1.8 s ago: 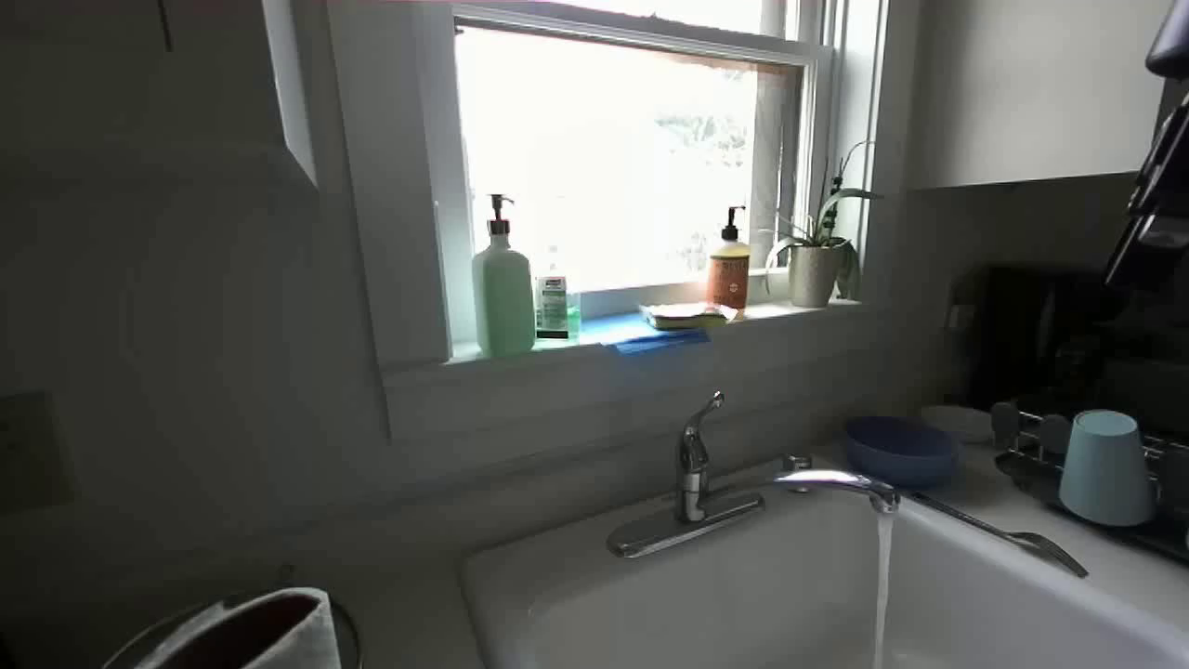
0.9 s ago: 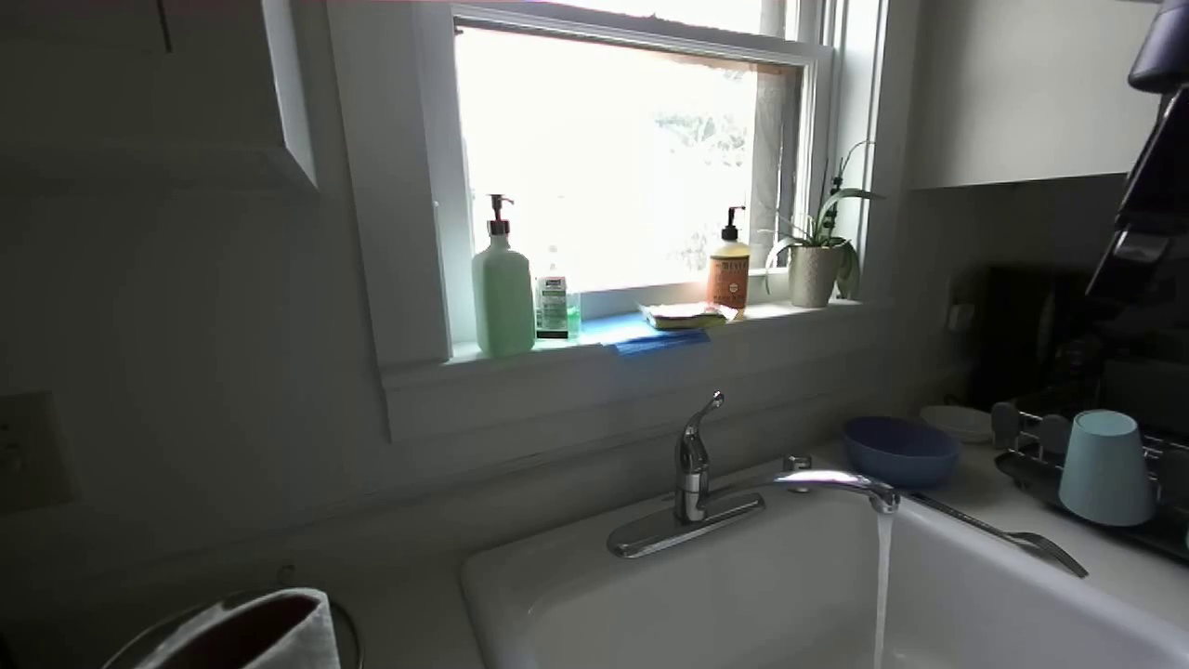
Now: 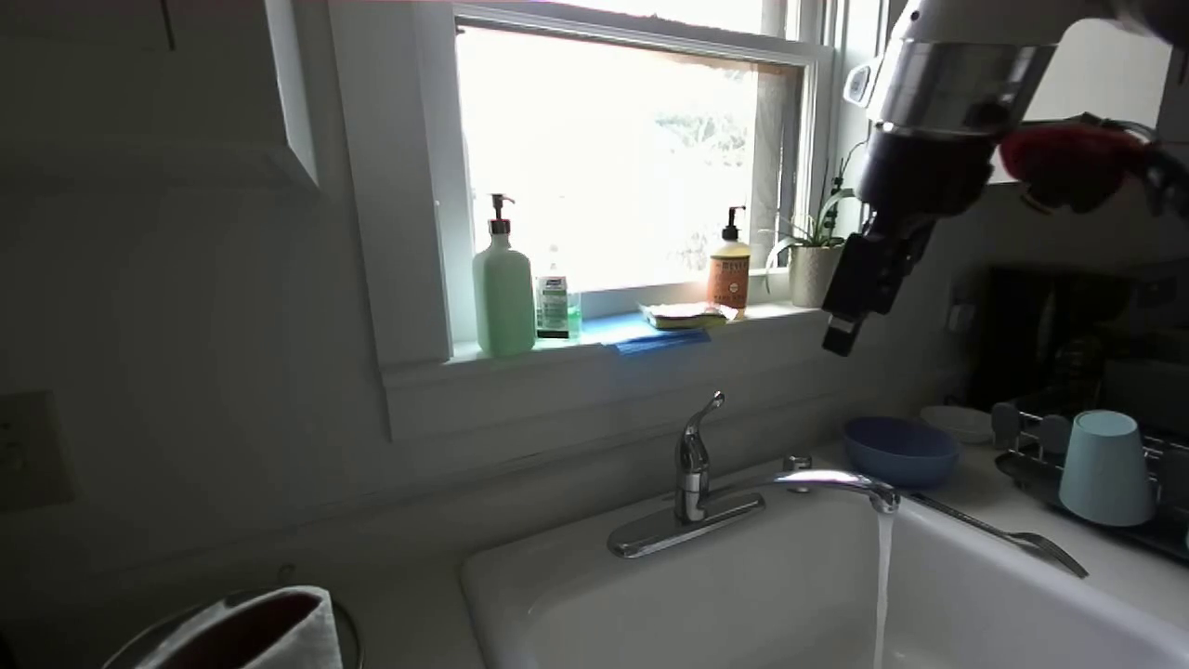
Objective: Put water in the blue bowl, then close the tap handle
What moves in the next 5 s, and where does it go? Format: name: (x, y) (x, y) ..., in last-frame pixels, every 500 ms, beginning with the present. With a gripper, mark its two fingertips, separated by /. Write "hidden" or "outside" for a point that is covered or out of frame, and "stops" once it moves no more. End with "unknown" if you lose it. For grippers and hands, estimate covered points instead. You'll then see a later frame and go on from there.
gripper: (874, 309)/(836, 346) (841, 315)/(797, 348) (853, 315)/(801, 343) (893, 332)/(845, 356) (924, 359)/(879, 382) (936, 365)/(894, 390) (957, 387)/(925, 412) (939, 412)/(909, 435) (933, 423)/(910, 438) (923, 435)/(916, 439) (910, 426)/(908, 427)

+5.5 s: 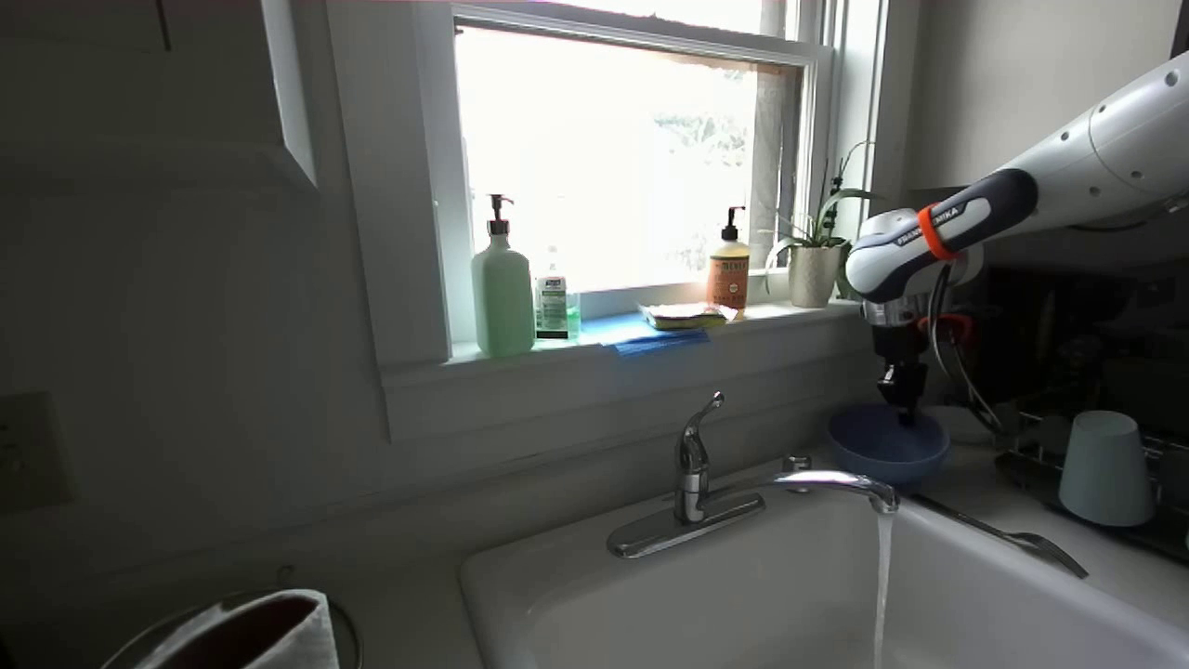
blue bowl: (888, 446) (898, 451) (907, 456) (925, 487) (943, 521) (943, 546) (938, 569) (926, 573) (905, 550) (896, 485) (888, 429)
gripper: (911, 424)/(909, 426) (923, 426)/(921, 427) (931, 434)/(930, 435) (936, 451)/(935, 452) (950, 492)/(950, 493) (966, 517)/(966, 519) (940, 534)/(940, 536) (926, 537)/(927, 539) (909, 517)/(909, 518) (909, 444)/(908, 445) (923, 415)/(920, 415)

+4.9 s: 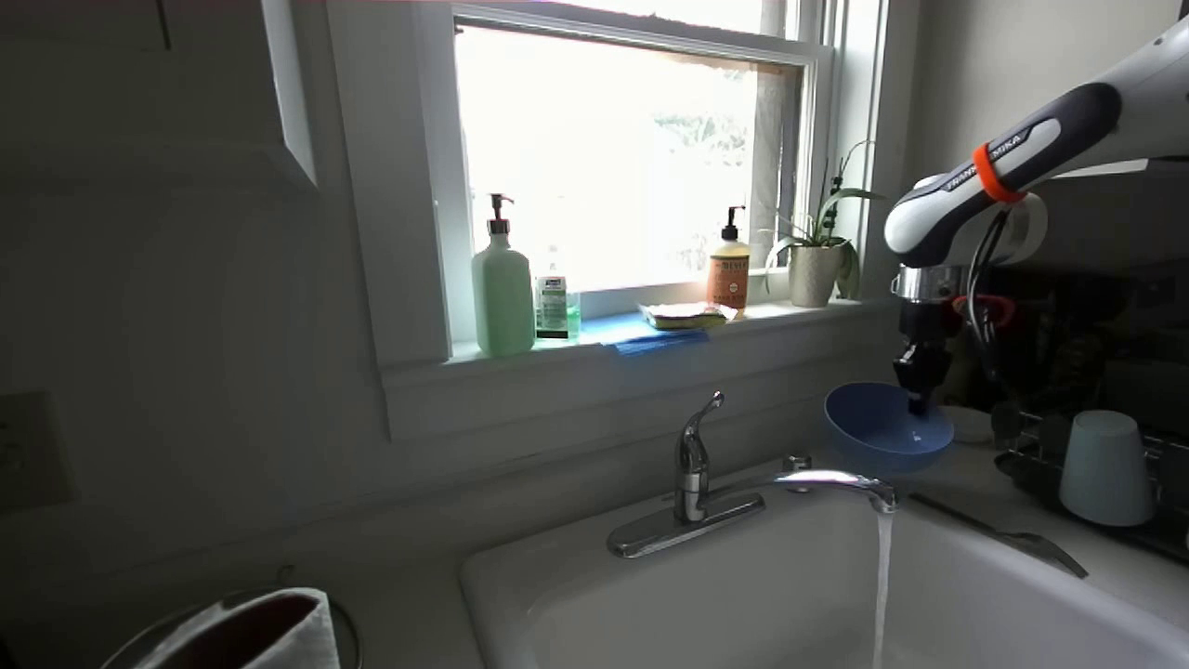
gripper: (921, 414)/(919, 415) (930, 423)/(926, 423) (934, 435)/(926, 435) (938, 421)/(904, 422) (930, 395)/(885, 402) (920, 402)/(887, 411) (857, 411)/(841, 426) (779, 399)/(771, 413) (725, 378)/(722, 387) (714, 388)/(714, 388) (705, 393)/(705, 393)

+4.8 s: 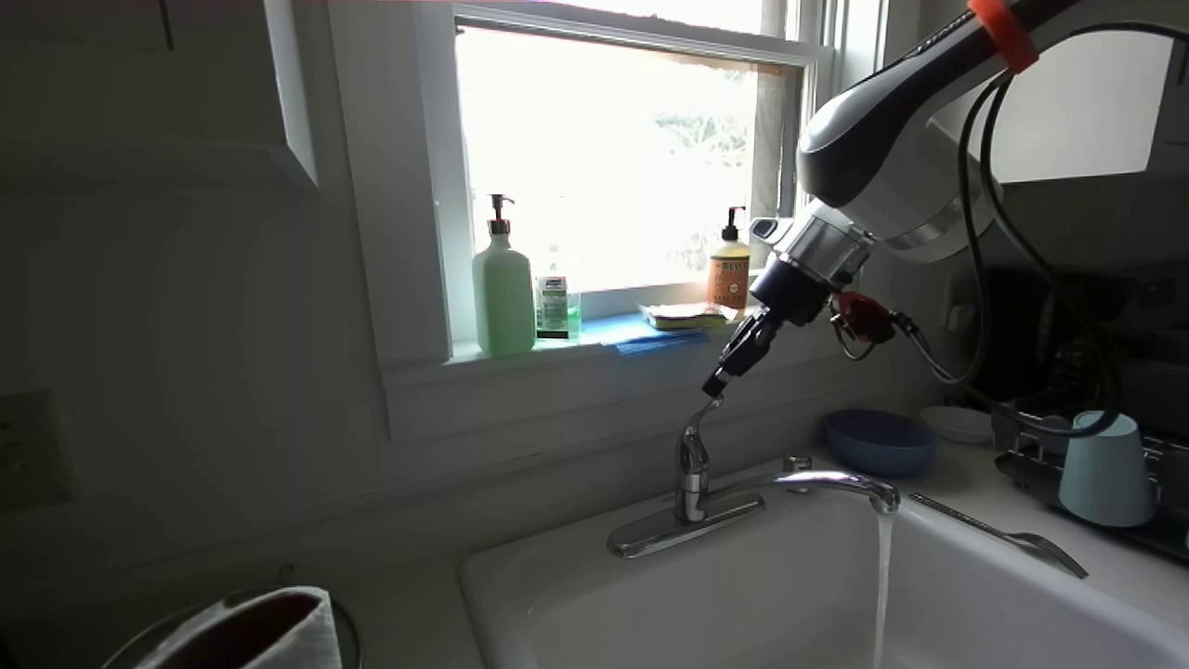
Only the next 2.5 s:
gripper: (710, 394)/(710, 395) (705, 395)/(705, 395) (730, 425)/(730, 425) (737, 433)/(737, 433) (784, 394)/(788, 406) (856, 370)/(874, 380)

